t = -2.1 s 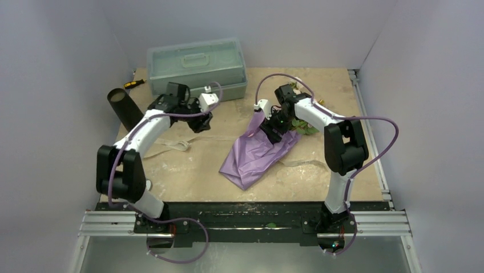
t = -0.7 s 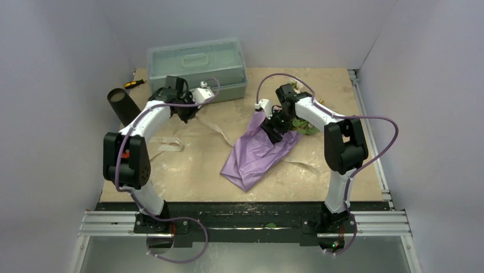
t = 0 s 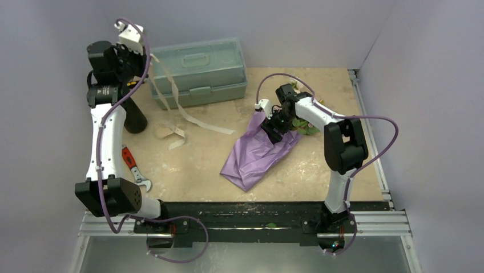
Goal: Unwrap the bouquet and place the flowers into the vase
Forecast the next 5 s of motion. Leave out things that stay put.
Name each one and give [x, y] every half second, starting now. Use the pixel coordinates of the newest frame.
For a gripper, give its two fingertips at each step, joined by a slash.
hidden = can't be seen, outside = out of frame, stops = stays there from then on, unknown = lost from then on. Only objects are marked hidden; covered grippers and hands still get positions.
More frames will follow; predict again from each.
cream ribbon: [178, 113] [174, 114] [171, 116] [170, 124] [169, 130] stops
purple and pink wrapping paper: [257, 152] [256, 149] [256, 146] [261, 138] [263, 132] [263, 129] [264, 127] [270, 131] [276, 134] stops
pink rose stem: [296, 132] [296, 130] [297, 127] [301, 121] [304, 117] stops
peach rose stem: [291, 123] [291, 122] [292, 120] [296, 116] stops
white and rust flower sprig: [286, 115] [286, 114] [287, 112] [292, 107] stops
robot's left gripper: [149, 57]/[149, 57] [124, 43]/[124, 43] [143, 79]/[143, 79] [146, 94]/[146, 94] [179, 94]/[192, 103] [225, 108]/[237, 113] [244, 119]/[249, 120] [270, 129]/[270, 129] [285, 165]/[284, 168] [288, 145]/[287, 161] [262, 129]/[265, 138]
robot's right gripper: [272, 142]/[277, 132] [271, 142]/[277, 132] [269, 136]/[274, 126] [275, 121]/[281, 111] [273, 118]/[281, 105] [281, 102]/[291, 91] [293, 94]/[305, 86] [303, 83]/[317, 74] [306, 94]/[319, 85] [306, 118]/[317, 109] [305, 125]/[314, 118]

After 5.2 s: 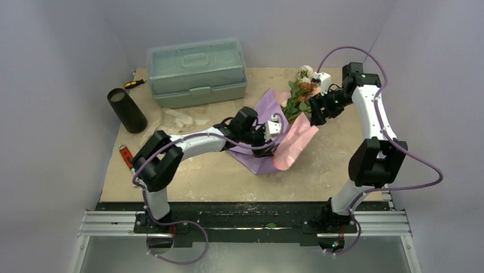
purple and pink wrapping paper: [274, 136] [284, 146] [286, 146] [287, 152] [287, 152] [287, 152] [287, 152] [285, 149] [282, 145] stops
pink rose stem: [306, 117] [307, 117] [309, 119] [317, 127] [321, 128] stops
robot's left gripper: [272, 145]/[274, 154] [284, 158]/[284, 171] [288, 156]/[287, 171] [279, 146]/[281, 160] [272, 153]/[274, 166] [271, 132]/[274, 149] [264, 139]/[265, 154] [263, 141]/[263, 141] [235, 114]/[235, 114] [216, 131]/[216, 131] [209, 137]/[209, 137]
robot's right gripper: [311, 124]/[323, 116] [313, 117]/[323, 110] [288, 126]/[294, 121] [294, 147]/[302, 141] [304, 146]/[313, 140] [305, 147]/[312, 142] [299, 139]/[305, 135] [304, 145]/[309, 141] [313, 145]/[318, 141] [317, 145]/[322, 140] [319, 144]/[324, 140]

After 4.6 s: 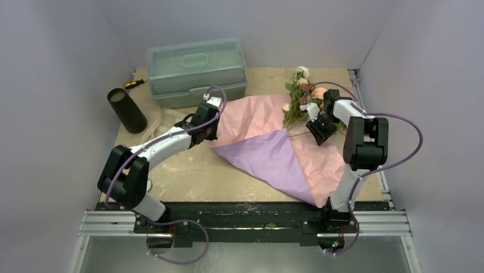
purple and pink wrapping paper: [281, 145] [281, 145] [281, 145] [281, 145] [281, 145] [282, 145] [282, 146] [283, 148] [280, 151] [276, 154] [273, 158]
robot's left gripper: [213, 133]/[213, 133] [211, 133]/[211, 133] [207, 128]/[220, 132] [219, 116]/[232, 123] [221, 114]/[233, 121] [218, 106]/[231, 113] [213, 99]/[226, 104] [232, 113]/[243, 118] [230, 156]/[236, 166] [233, 162]/[234, 177] [227, 167]/[227, 181]
robot's right gripper: [319, 144]/[324, 140] [319, 144]/[324, 139] [314, 141]/[320, 136] [298, 139]/[305, 134] [287, 144]/[295, 142] [281, 148]/[285, 148] [271, 157]/[272, 150] [260, 176]/[256, 162] [264, 151]/[264, 135] [281, 152]/[285, 146] [294, 167]/[299, 161]

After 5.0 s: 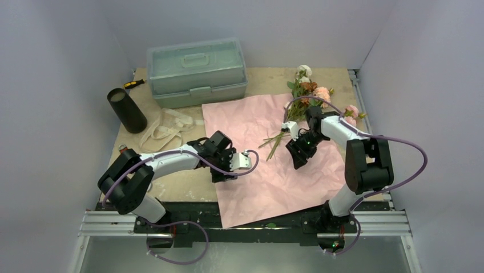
pink rose stem: [321, 128] [321, 128] [321, 128] [321, 128] [321, 128] [321, 129] [320, 131] [318, 133] [295, 113] [271, 95] [257, 101]
robot's left gripper: [225, 166]/[226, 180] [230, 156]/[232, 170] [235, 134]/[244, 153] [238, 119]/[249, 138] [236, 116]/[248, 135] [235, 111]/[248, 130] [235, 111]/[247, 130] [230, 108]/[244, 125] [233, 89]/[245, 99] [250, 78]/[250, 85] [257, 80]/[256, 85]
robot's right gripper: [295, 168]/[300, 161] [315, 136]/[326, 130] [331, 119]/[349, 129] [331, 118]/[346, 130] [331, 121]/[338, 128] [330, 112]/[341, 125] [329, 123]/[337, 132] [329, 125]/[329, 125] [315, 82]/[315, 82] [268, 88]/[268, 88] [252, 97]/[252, 97]

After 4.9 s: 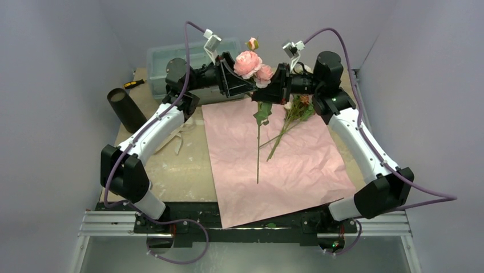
pink rose stem: [257, 102] [253, 97] [184, 42] [115, 16] [86, 18] [90, 33] [97, 47] [105, 59] [105, 67] [101, 70] [98, 72]
robot's left gripper: [257, 81]/[256, 86] [251, 77]/[251, 77] [189, 27]/[189, 27] outside outside [69, 13]/[70, 13] [86, 30]/[86, 30] [101, 52]/[103, 51] [101, 62]/[118, 56] [104, 68]/[130, 60] [141, 84]/[163, 82]
robot's right gripper: [253, 96]/[253, 96] [248, 97]/[248, 92] [249, 96]/[256, 80] [251, 99]/[258, 84] [249, 98]/[256, 85] [245, 93]/[252, 82] [245, 93]/[253, 82] [246, 92]/[256, 82] [252, 92]/[262, 83] [260, 91]/[273, 85] [282, 104]/[297, 106]

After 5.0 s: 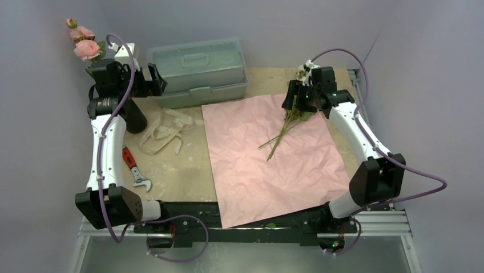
peach rose stem: [300, 114] [300, 114] [300, 113] [298, 111] [298, 110] [298, 111] [290, 102] [283, 93] [275, 84] [262, 91] [250, 98]
robot's left gripper: [143, 84]/[165, 83] [156, 82]/[177, 83] [159, 80]/[180, 81] [158, 81]/[179, 82] [159, 82]/[180, 83] [159, 80]/[180, 82] [159, 80]/[180, 81] [165, 75]/[185, 77] [207, 68]/[214, 74] [244, 80]/[246, 85] [247, 79]/[249, 82]
robot's right gripper: [283, 105]/[298, 107] [298, 113]/[306, 115] [313, 111]/[318, 114] [308, 110]/[314, 114] [314, 96]/[320, 100] [312, 103]/[316, 105] [317, 97]/[317, 97] [321, 66]/[321, 66] [282, 64]/[282, 64] [258, 78]/[258, 78] [251, 84]/[251, 84]

